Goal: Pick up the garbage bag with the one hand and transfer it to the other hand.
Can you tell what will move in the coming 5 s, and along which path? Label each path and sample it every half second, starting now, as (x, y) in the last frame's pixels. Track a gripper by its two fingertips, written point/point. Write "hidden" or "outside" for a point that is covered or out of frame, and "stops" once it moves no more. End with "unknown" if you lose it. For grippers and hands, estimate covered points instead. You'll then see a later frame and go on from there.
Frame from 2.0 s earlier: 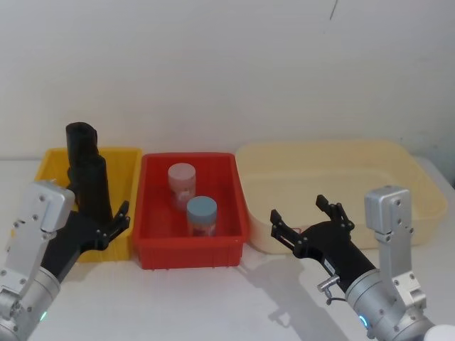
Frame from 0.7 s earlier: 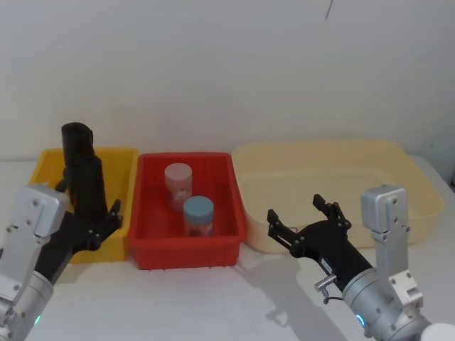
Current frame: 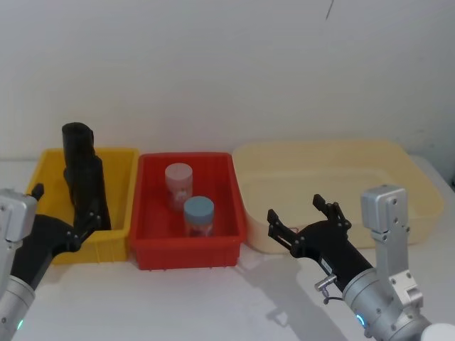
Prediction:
black garbage bag roll: (90, 196) (90, 196) (90, 196) (90, 196) (91, 196) (93, 194) (99, 181) (111, 151) (159, 147) (207, 144) (244, 144)
robot's left gripper: (47, 183)/(100, 200) (51, 179)/(101, 194) (56, 169)/(105, 183) (60, 164)/(107, 176) (63, 165)/(108, 176) (80, 167)/(106, 174) (91, 156)/(111, 162) (112, 115)/(129, 124) (157, 97)/(172, 108) (213, 102)/(226, 113) (248, 109)/(260, 119)

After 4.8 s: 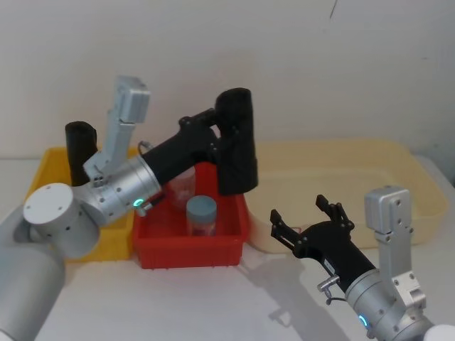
black garbage bag roll: (236, 141) (256, 147) (262, 150) (262, 150) (262, 150) (262, 150) (262, 150) (262, 150) (263, 150) (263, 149) (267, 148)
robot's left gripper: (238, 107)/(250, 117) (258, 112)/(269, 122) (264, 114)/(276, 124) (266, 115)/(278, 125) (267, 115)/(278, 125) (267, 115)/(278, 125) (267, 115)/(278, 125) (267, 115)/(278, 125) (267, 115)/(278, 125) (266, 113)/(282, 127) (259, 108)/(287, 133)
robot's right gripper: (270, 209)/(314, 194) (270, 209)/(314, 194) (270, 209)/(314, 193) (258, 204)/(303, 182) (245, 202)/(290, 178) (244, 193)/(288, 170) (249, 181)/(292, 160) (246, 173)/(285, 154) (251, 165)/(274, 155) stops

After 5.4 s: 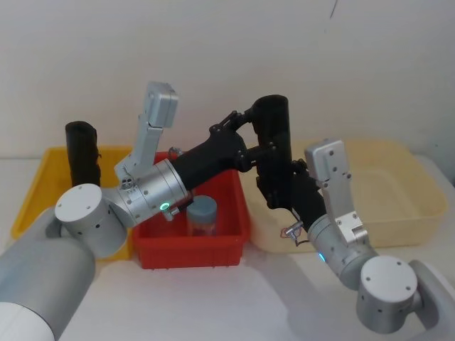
black garbage bag roll: (273, 147) (301, 141) (327, 157) (333, 170) (333, 178) stops
robot's left gripper: (259, 108)/(288, 134) (259, 108)/(288, 134) (259, 108)/(288, 134) (259, 108)/(288, 134) (241, 101)/(273, 127) (197, 84)/(235, 110) (128, 71)/(176, 96) (74, 74)/(128, 98) (57, 75)/(114, 98) (52, 75)/(109, 99) (51, 75)/(108, 99)
robot's right gripper: (257, 163)/(279, 153) (283, 153)/(304, 147) (315, 145)/(339, 140) (322, 140)/(363, 131) (315, 116)/(360, 104) (290, 124)/(335, 108) (252, 156)/(294, 135) (219, 185)/(259, 158) (192, 214)/(229, 183) (177, 227)/(210, 196) (178, 216)/(213, 188)

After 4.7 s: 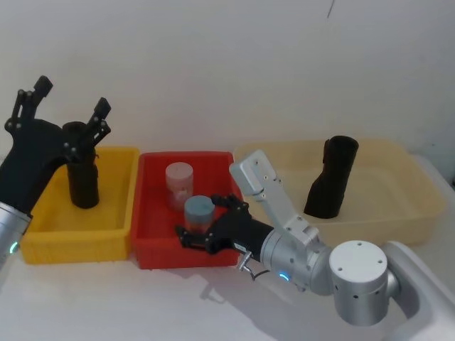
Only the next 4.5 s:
small jar with blue lid: (200, 218) (200, 218) (200, 218) (200, 218) (200, 218) (206, 209) (222, 166) (235, 174) (248, 181) (259, 187)
robot's right gripper: (176, 224)/(209, 194) (180, 214)/(214, 186) (181, 214)/(215, 187) (183, 214)/(216, 188) (184, 216)/(212, 195) (190, 201)/(214, 186) (207, 153)/(233, 141) (234, 126)/(261, 114) (252, 140)/(278, 127) (261, 151)/(299, 134)

